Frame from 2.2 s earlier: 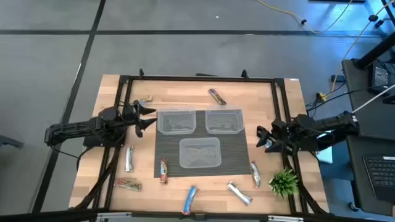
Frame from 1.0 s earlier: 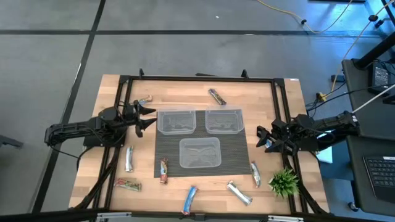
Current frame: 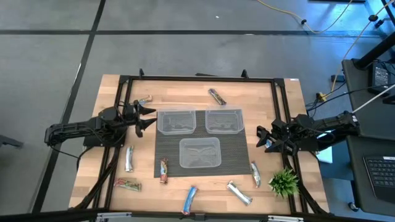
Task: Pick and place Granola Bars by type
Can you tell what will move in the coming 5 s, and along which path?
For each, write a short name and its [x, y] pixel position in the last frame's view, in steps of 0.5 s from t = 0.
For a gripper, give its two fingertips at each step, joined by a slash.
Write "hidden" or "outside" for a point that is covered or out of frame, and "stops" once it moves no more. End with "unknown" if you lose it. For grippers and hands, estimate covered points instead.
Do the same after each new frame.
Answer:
dark blue granola bar: [266, 141] [266, 141] [266, 141] [266, 141] [266, 141] [266, 141] [266, 141] [266, 141] [264, 136] [248, 125] [226, 113]
robot's left gripper: [156, 111]/[157, 119] [156, 111]/[157, 119] [156, 111]/[157, 119] [156, 109]/[157, 117] [154, 104]/[156, 111] [153, 104]/[156, 111] [153, 104]/[156, 111] [153, 104]/[156, 111] [153, 104]/[156, 111] [152, 100]/[154, 107] [152, 100]/[155, 106]
robot's right gripper: [264, 151]/[256, 146] [258, 144]/[252, 138] [255, 122]/[252, 115] [253, 115]/[256, 109] [258, 137]/[265, 133] [260, 141]/[267, 138] [260, 138]/[266, 135] [260, 140]/[264, 137] [261, 138]/[263, 137] [241, 115]/[243, 114] [220, 113]/[221, 111]

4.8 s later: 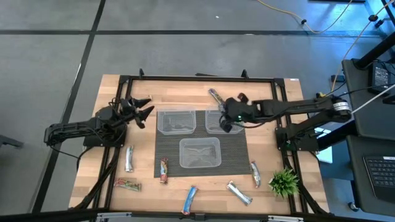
dark blue granola bar: [226, 113] hidden hidden hidden [221, 126] stops
blue and orange granola bar: [141, 102] [141, 102] hidden [141, 102] [141, 102] [141, 102] [141, 101] [149, 102] [162, 103] [169, 110] [175, 117]
robot's left gripper: [151, 100]/[154, 106] [152, 101]/[156, 107] [143, 94]/[150, 100] [138, 96]/[145, 101] [142, 97]/[147, 102] [142, 101]/[146, 106] [144, 102]/[145, 103] [149, 94]/[150, 96] [170, 99]/[171, 101] [176, 115]/[177, 117] [176, 119]/[177, 121]
robot's right gripper: [221, 111]/[223, 109] [218, 119]/[219, 117] [217, 125]/[218, 123] [216, 127]/[220, 121] [216, 124]/[220, 119] [219, 131]/[222, 127] [235, 150]/[240, 147] [245, 168]/[251, 165] [251, 170]/[257, 166] [248, 170]/[254, 166] [252, 171]/[259, 167]

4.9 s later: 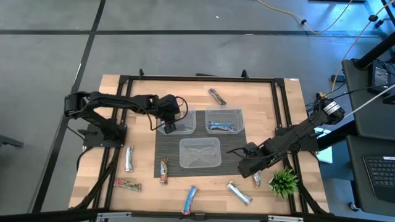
light blue granola bar: [256, 174] [256, 174] [256, 174] [256, 174] [257, 174] [261, 166] hidden hidden hidden hidden [197, 162]
robot's left gripper: [176, 119]/[177, 121] [176, 119]/[177, 121] [176, 119]/[177, 122] [176, 117]/[177, 122] [175, 114]/[176, 119] [169, 119]/[169, 123] [157, 137]/[158, 140] [146, 143]/[149, 146] [149, 140]/[152, 142] [158, 144]/[162, 149] [162, 159]/[166, 165]
robot's right gripper: [250, 171]/[256, 167] [253, 171]/[265, 165] [251, 171]/[262, 166] [250, 172]/[259, 167] [251, 170]/[256, 168] [253, 170]/[256, 168] [228, 149]/[230, 146] [195, 148]/[196, 144] [194, 153]/[195, 149] [194, 159]/[195, 154] [201, 157]/[202, 149]

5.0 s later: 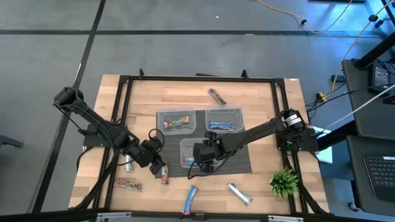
robot's left gripper: [162, 159]/[166, 165] [163, 163]/[169, 169] [161, 165]/[168, 171] [161, 167]/[168, 173] [161, 169]/[168, 174] [161, 170]/[165, 173] [163, 163]/[166, 165] [164, 162]/[167, 164] [160, 162]/[167, 166] [163, 165]/[168, 170] [161, 166]/[165, 170]
robot's right gripper: [201, 157]/[202, 149] [203, 156]/[204, 149] [203, 156]/[204, 149] [203, 156]/[204, 149] [203, 158]/[205, 151] [212, 159]/[213, 152] [221, 163]/[222, 156] stops

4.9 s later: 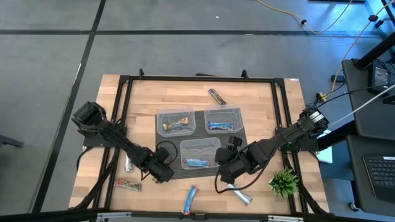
red and brown granola bar: hidden hidden hidden [197, 153] [201, 150] [203, 152] stops
robot's left gripper: [161, 166]/[166, 170] [163, 168]/[164, 169] [185, 159]/[186, 159] [201, 155]/[202, 155] [204, 150]/[204, 151] [204, 150]/[205, 152] [204, 150]/[205, 155] [202, 155]/[203, 159] [198, 161]/[199, 166] [185, 159]/[185, 164] [179, 145]/[180, 150]
robot's right gripper: [220, 163]/[222, 155] [221, 164]/[223, 156] [221, 164]/[223, 156] [226, 166]/[228, 159] [231, 177]/[235, 170] [236, 189]/[240, 182] [235, 193]/[240, 184] [236, 197]/[242, 186] [235, 200]/[240, 192] [239, 195]/[240, 193] [238, 179]/[239, 177]

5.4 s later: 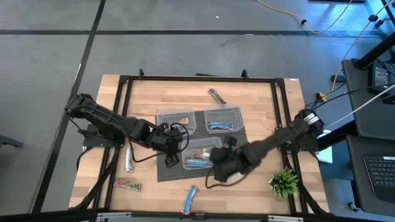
silver granola bar: hidden [205, 141] [199, 128] [189, 123] [185, 120] [181, 120] [177, 121] [177, 119] [175, 116] [173, 115] hidden
robot's left gripper: [178, 145]/[179, 150] [163, 127]/[165, 132] [169, 119]/[170, 124] [175, 118]/[175, 123] [175, 115]/[176, 124] [175, 115]/[174, 125] [175, 115]/[174, 123] [175, 116]/[175, 119] [175, 110]/[176, 112] [177, 111]/[178, 113] [180, 114]/[181, 116]
robot's right gripper: [216, 159]/[217, 156] [207, 143]/[207, 140] [203, 131]/[203, 128] [187, 125]/[188, 122] [182, 120]/[182, 117] [177, 122]/[177, 119] [173, 124]/[173, 121] [174, 123]/[174, 120] [192, 114]/[195, 104] [211, 93]/[216, 85] [217, 90]/[221, 84]

